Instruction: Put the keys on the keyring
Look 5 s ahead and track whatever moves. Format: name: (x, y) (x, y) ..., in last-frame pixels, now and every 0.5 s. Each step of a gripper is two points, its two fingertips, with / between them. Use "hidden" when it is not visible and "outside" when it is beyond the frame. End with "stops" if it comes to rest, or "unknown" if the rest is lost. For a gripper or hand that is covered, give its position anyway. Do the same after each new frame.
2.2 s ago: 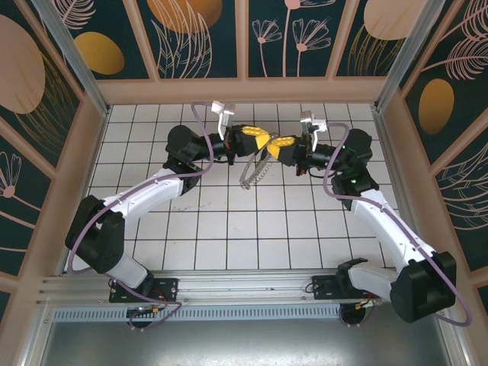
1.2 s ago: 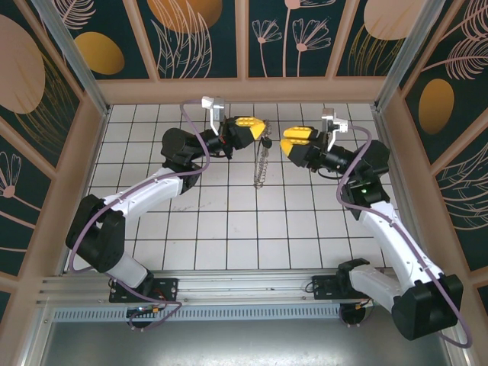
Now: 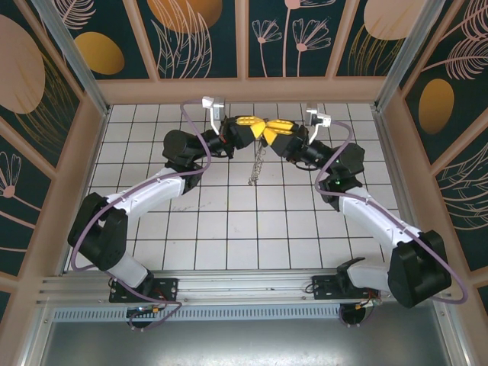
metal oval plate with keyrings: (258, 153) (258, 151) (258, 149) (258, 151) (264, 154) (268, 153) (263, 153) (262, 153) (268, 147) (272, 146) (264, 147)
key with black head: (265, 145) (270, 141) (273, 139) (274, 142) (273, 144) (274, 144) (274, 144) (278, 145) (277, 139) stops
robot's left gripper: (264, 123)/(264, 123) (263, 117)/(263, 119) (254, 104)/(259, 114) (262, 114)/(264, 123) (266, 121)/(267, 130) (268, 122)/(269, 129) (270, 125)/(270, 128) (271, 127)/(271, 127) (271, 123)/(271, 123) (271, 122)/(271, 122) (270, 120)/(270, 120)
robot's right gripper: (266, 130)/(267, 124) (265, 124)/(265, 123) (276, 123)/(276, 122) (273, 127)/(273, 127) (273, 129)/(273, 129) (272, 129)/(272, 129) (272, 129)/(273, 129) (273, 128)/(274, 125) (280, 137)/(284, 129) (279, 137)/(282, 129) (274, 136)/(274, 136)

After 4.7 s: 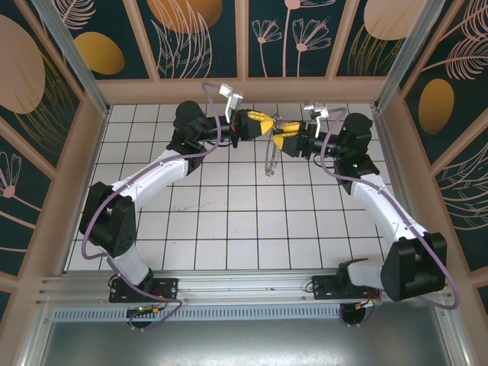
metal oval plate with keyrings: (273, 146) (267, 146) (271, 145) (269, 148) (265, 148) (265, 146) (264, 145) (261, 144) (267, 139) (267, 135) (272, 132)
key with black head: (278, 136) (276, 137) (273, 140) (269, 144) (267, 143) (269, 139) (268, 137) (267, 135) (274, 129) (276, 123) (276, 125)
robot's left gripper: (271, 122)/(271, 122) (270, 119)/(270, 120) (270, 120)/(270, 120) (270, 122)/(270, 122) (269, 120)/(269, 120) (269, 118)/(269, 118) (267, 115)/(267, 115) (267, 115)/(267, 115) (264, 111)/(266, 116) (261, 98)/(264, 109) (258, 103)/(261, 112)
robot's right gripper: (274, 137)/(277, 131) (274, 137)/(274, 137) (269, 144)/(269, 144) (263, 149)/(263, 149) (265, 154)/(267, 147) (283, 139)/(286, 132) (277, 126)/(279, 122) (270, 120)/(272, 118) (274, 113)/(274, 113) (278, 104)/(278, 104) (275, 110)/(275, 110)

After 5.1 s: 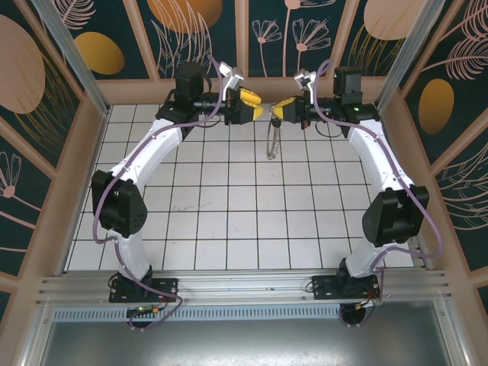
metal oval plate with keyrings: (274, 131) (271, 132) (270, 134) (265, 133) (264, 131) (266, 129) (265, 129) (261, 127) (258, 126) (257, 122) (257, 118)
key with black head: (276, 126) (273, 125) (271, 124) (270, 123) (272, 121) (272, 119) (271, 117) (265, 118) (259, 119) (262, 114) (264, 109)
robot's left gripper: (259, 101)/(261, 110) (264, 103)/(265, 109) (266, 102)/(266, 107) (267, 107)/(267, 108) (267, 110)/(267, 110) (265, 103)/(265, 103) (265, 102)/(265, 102) (264, 101)/(264, 101) (262, 101)/(262, 101) (262, 96)/(262, 96) (257, 91)/(257, 91)
robot's right gripper: (274, 110)/(274, 110) (272, 109)/(272, 109) (269, 108)/(269, 108) (270, 107)/(270, 107) (276, 113)/(279, 108) (281, 120)/(285, 114) (269, 116)/(271, 112) (266, 117)/(266, 117) (257, 120)/(257, 119) (260, 136)/(263, 131) (282, 102)/(286, 98)

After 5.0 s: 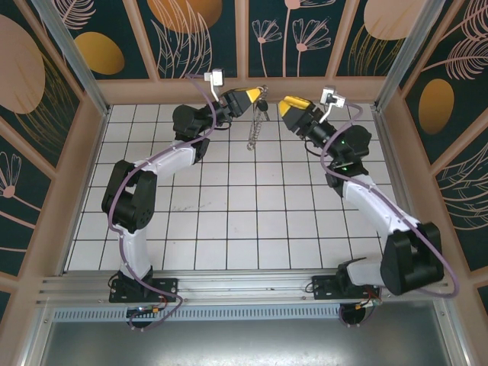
metal oval plate with keyrings: (257, 118) (256, 117) (257, 120) (257, 120) (257, 120) (257, 120) (258, 120) (258, 120) (268, 117) (266, 128) (266, 134)
key with black head: (264, 109) (262, 108) (265, 110) (266, 111) (266, 111) (266, 111) (265, 111) (265, 112) (274, 109) (277, 117) (280, 124)
robot's left gripper: (258, 91)/(258, 91) (255, 90)/(255, 90) (258, 93)/(258, 93) (259, 94)/(259, 94) (260, 95)/(260, 95) (260, 94)/(260, 94) (260, 94)/(260, 94) (259, 93)/(259, 93) (254, 86)/(256, 90) (260, 91)/(262, 96) (263, 107)/(264, 112)
robot's right gripper: (282, 102)/(286, 98) (278, 90)/(278, 90) (268, 92)/(268, 91) (267, 93)/(267, 92) (268, 92)/(268, 91) (268, 92)/(268, 92) (265, 94)/(265, 93) (265, 92)/(265, 92) (273, 91)/(273, 91) (274, 103)/(275, 103) (275, 111)/(275, 111)

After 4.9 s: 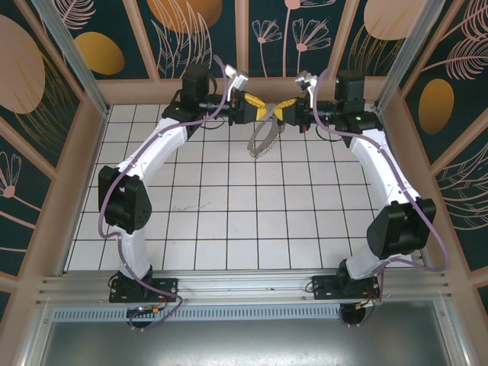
key with black head: (280, 124) (278, 125) (278, 126) (278, 125) (278, 119) (279, 119) (280, 120) (276, 121) (273, 122) (273, 119) (273, 116)
robot's left gripper: (262, 106)/(264, 110) (264, 109)/(265, 113) (270, 112)/(270, 115) (271, 112)/(271, 112) (273, 109)/(273, 109) (274, 106)/(274, 106) (276, 106)/(276, 106) (276, 104)/(276, 104) (275, 106)/(275, 106) (273, 100)/(273, 100) (271, 99)/(271, 99)
robot's right gripper: (275, 110)/(275, 110) (275, 112)/(275, 112) (273, 112)/(273, 112) (273, 110)/(273, 109) (291, 114)/(295, 109) (281, 122)/(285, 118) (275, 119)/(279, 116) (274, 120)/(274, 119) (260, 125)/(262, 123) (280, 132)/(285, 128) (286, 106)/(289, 105)

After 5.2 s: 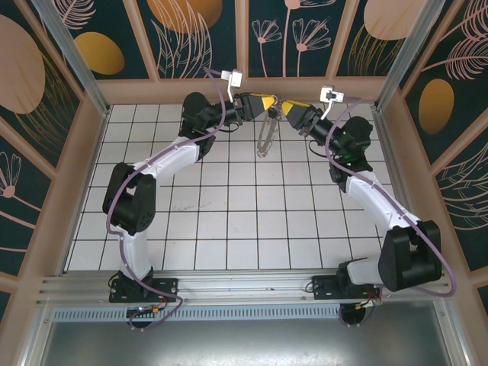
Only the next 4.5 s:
metal oval plate with keyrings: (268, 127) (269, 126) (271, 128) (269, 127) (267, 126) (265, 133) (265, 140) (266, 140) (268, 136) (271, 130)
key with black head: (273, 116) (275, 115) (276, 116) (275, 116) (273, 118) (273, 127) (272, 130) (273, 129) (274, 126) (274, 121)
robot's left gripper: (272, 99)/(272, 99) (272, 98)/(272, 98) (272, 99)/(272, 99) (272, 99)/(272, 99) (268, 93)/(270, 97) (265, 97)/(267, 103) (267, 107)/(268, 111) (270, 109)/(271, 113) (273, 110)/(273, 110) (273, 103)/(273, 103)
robot's right gripper: (284, 103)/(287, 102) (280, 98)/(282, 97) (279, 99)/(280, 99) (277, 99)/(277, 99) (276, 101)/(276, 101) (276, 110)/(276, 110) (276, 113)/(276, 112) (275, 112)/(275, 112) (276, 110)/(276, 110) (289, 119)/(294, 115)

